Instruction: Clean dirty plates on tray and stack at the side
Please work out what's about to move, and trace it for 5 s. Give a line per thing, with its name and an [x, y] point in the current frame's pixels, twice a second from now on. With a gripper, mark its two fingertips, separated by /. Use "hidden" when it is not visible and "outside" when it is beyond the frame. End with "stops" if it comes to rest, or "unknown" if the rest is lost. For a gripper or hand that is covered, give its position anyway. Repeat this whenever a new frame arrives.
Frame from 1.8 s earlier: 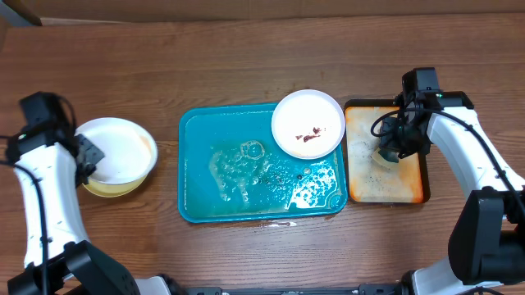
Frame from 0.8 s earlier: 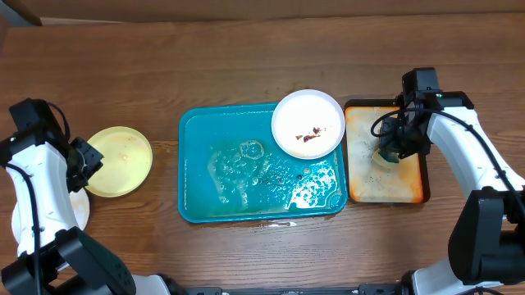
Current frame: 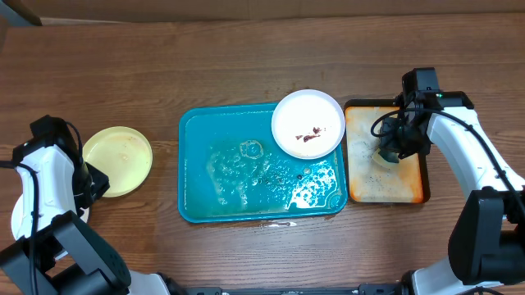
robot's left gripper: [82, 216]/[97, 200] [77, 220]/[93, 202] [84, 223]/[101, 202] [86, 224]/[99, 205] [69, 219]/[81, 199] [74, 207]/[91, 193] [77, 221]/[94, 210] [78, 219]/[92, 210] [84, 217]/[87, 215] [87, 219]/[87, 219] [73, 190]/[73, 190]

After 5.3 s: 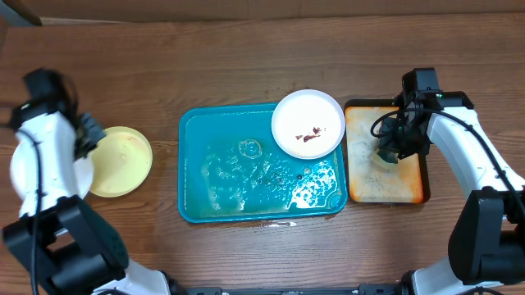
white plate: [52, 170] [98, 133] [109, 153] [113, 162] stops
pale pink plate: [308, 125] [308, 125] [308, 125] [308, 125] [308, 125] [308, 125] [307, 128] [305, 133] [299, 141] [277, 149] [264, 156]
robot's left gripper: [90, 146]/[90, 146] [136, 123]/[136, 123] [136, 144]/[152, 140] [180, 119]/[196, 115] [257, 93]/[276, 97] [268, 105]/[287, 110] [269, 119]/[281, 122] [269, 123]/[277, 124] [267, 132]/[267, 132] [227, 157]/[227, 157] [229, 162]/[229, 162]
robot's right gripper: [389, 147]/[389, 147] [389, 148]/[389, 148] [390, 150]/[390, 150] [389, 148]/[389, 148] [389, 140]/[389, 140] [389, 142]/[389, 142] [389, 143]/[389, 143] [389, 145]/[389, 145] [389, 146]/[389, 146] [383, 144]/[383, 144] [379, 154]/[379, 154]

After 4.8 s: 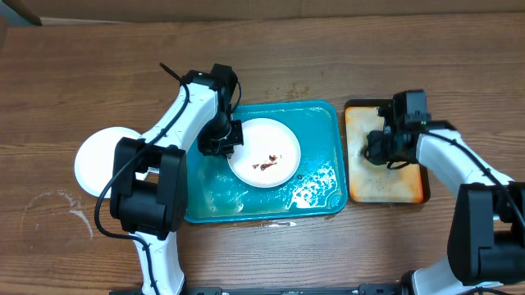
pale pink plate: [264, 152] [265, 161] [266, 161] [274, 163] [276, 165] stops
green and yellow sponge: [377, 147] [377, 158] [381, 143] [300, 146] [283, 160] [270, 171] [275, 172] [286, 168] [299, 157] [299, 154] [300, 160]
robot's left gripper: [229, 157]/[229, 157] [230, 168]/[230, 168] [230, 168]/[231, 168] [240, 170]/[240, 170] [244, 172]/[244, 172] stops
robot's right gripper: [377, 150]/[377, 150] [380, 156]/[380, 156] [382, 142]/[382, 142] [300, 145]/[301, 145] [275, 164]/[275, 164] [265, 169]/[265, 169] [273, 174]/[273, 174] [283, 169]/[283, 169] [302, 153]/[302, 153] [299, 146]/[299, 146] [300, 162]/[300, 162]

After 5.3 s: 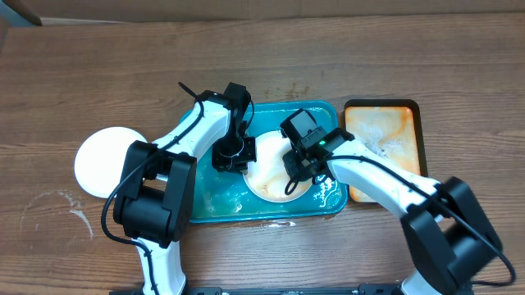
pale pink plate: [279, 166] [279, 167] [266, 191] [252, 176] [253, 186] [262, 178] [265, 178] [264, 177] [262, 177] [246, 163] [230, 131]
green and yellow sponge: [299, 164] [331, 127] [315, 140] [315, 147] [314, 148] [299, 157] [284, 168] [302, 161] [319, 155] [347, 148] [372, 145]
robot's left gripper: [244, 174]/[245, 174] [243, 175]/[243, 175] [229, 195]/[229, 195] [216, 178]/[216, 178] [218, 184]/[218, 184] [228, 178]/[228, 178] [229, 179]/[229, 179] [230, 179]/[230, 179] [230, 178]/[230, 178] [215, 171]/[215, 171] [199, 135]/[199, 135]
robot's right gripper: [298, 164]/[298, 164] [337, 128]/[337, 128] [319, 140]/[319, 140] [319, 146]/[319, 146] [318, 147]/[318, 147] [302, 156]/[302, 156] [283, 173]/[284, 173] [290, 171]/[290, 171] [307, 151]/[307, 151] [354, 145]/[354, 145] [374, 143]/[374, 143]

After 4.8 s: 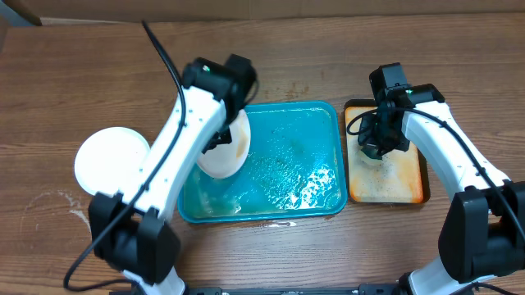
pale pink plate: [221, 142] [244, 115] [243, 113] [230, 114] [208, 116] [187, 120] [159, 128] [117, 138] [106, 154] [109, 159] [113, 161]
green and yellow sponge: [372, 145] [372, 144] [372, 144] [374, 137] [377, 141] [379, 152] stops
robot's left gripper: [190, 145]/[190, 145] [212, 125]/[212, 125] [212, 118]/[212, 118] [208, 121]/[209, 121] [178, 127]/[178, 127] [149, 132]/[149, 132] [123, 142]/[123, 142] [73, 158]/[73, 158] [77, 180]/[77, 180] [79, 188]/[92, 171] [124, 167]/[159, 147]
robot's right gripper: [374, 143]/[374, 143] [374, 143]/[374, 143] [374, 143]/[374, 143] [376, 136]/[376, 136] [373, 140]/[373, 140] [361, 155]/[383, 153] [368, 131]/[397, 130] [365, 140]/[394, 139] [364, 140]/[392, 139] [363, 141]/[392, 140] [346, 129]/[383, 128]

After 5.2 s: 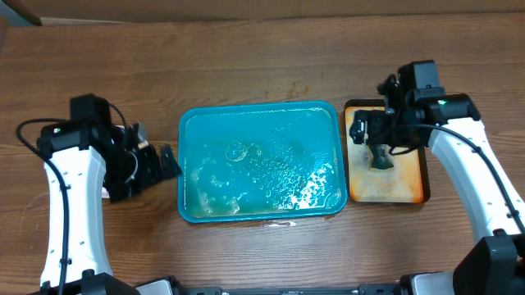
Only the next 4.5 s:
robot's left gripper: [143, 192]/[181, 175] [145, 200]/[187, 188] [129, 185]/[179, 182] [130, 185]/[179, 182] [130, 185]/[179, 182] [130, 186]/[179, 182] [130, 186]/[179, 182] [130, 186]/[179, 182] [130, 186]/[179, 182] [142, 191]/[191, 194]
robot's right gripper: [353, 135]/[390, 137] [363, 144]/[402, 149] [389, 159]/[435, 162] [388, 159]/[434, 162] [395, 163]/[442, 166] [396, 166]/[443, 159] [379, 169]/[420, 165] stops

